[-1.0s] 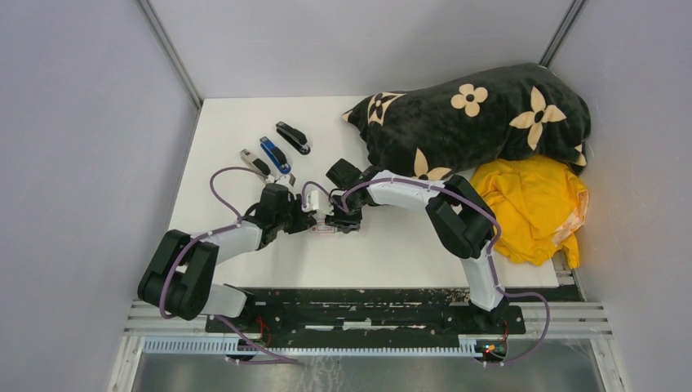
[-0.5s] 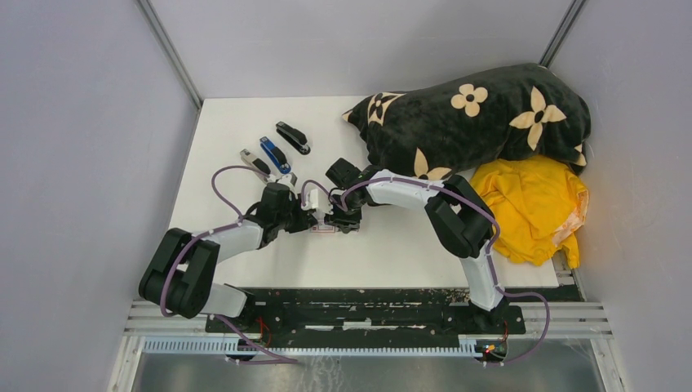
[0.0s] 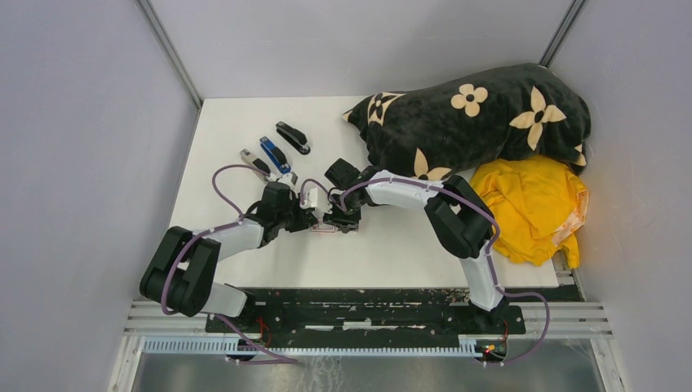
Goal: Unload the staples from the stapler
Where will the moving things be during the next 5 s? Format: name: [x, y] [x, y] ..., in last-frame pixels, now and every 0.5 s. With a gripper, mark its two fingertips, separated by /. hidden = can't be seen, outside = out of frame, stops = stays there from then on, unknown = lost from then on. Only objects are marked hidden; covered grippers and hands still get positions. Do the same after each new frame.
robot's left gripper: [312, 222]/[316, 221] [315, 222]/[318, 222] [313, 224]/[320, 223] [296, 219]/[311, 217] [298, 232]/[311, 229] [304, 228]/[314, 226] [310, 227]/[316, 226] [316, 225]/[319, 224] [321, 225]/[324, 224] [326, 225]/[329, 224] [329, 225]/[332, 224]
robot's right gripper: [345, 229]/[344, 219] [344, 230]/[343, 220] [343, 232]/[343, 217] [347, 222]/[347, 204] [361, 226]/[366, 223] [358, 224]/[362, 222] [355, 223]/[357, 223] stops

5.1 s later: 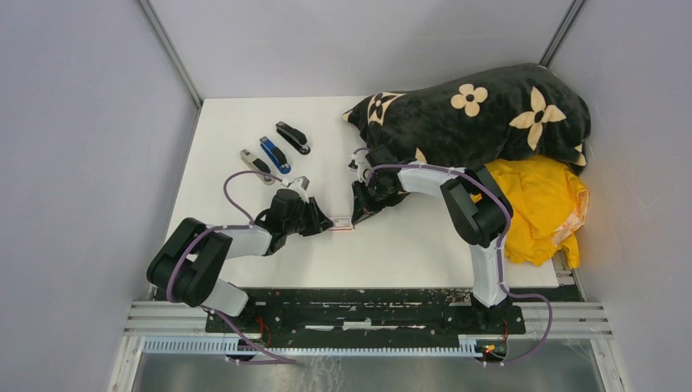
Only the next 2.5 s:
robot's left gripper: [329, 225]/[333, 224] [320, 224]/[325, 223] [321, 226]/[321, 226] [333, 223]/[333, 223] [320, 219]/[320, 219] [284, 157]/[307, 162]
robot's right gripper: [353, 222]/[354, 222] [357, 218]/[359, 218] [360, 220]/[361, 220] [357, 223]/[357, 223] [365, 222]/[366, 221] [414, 156]/[438, 125]

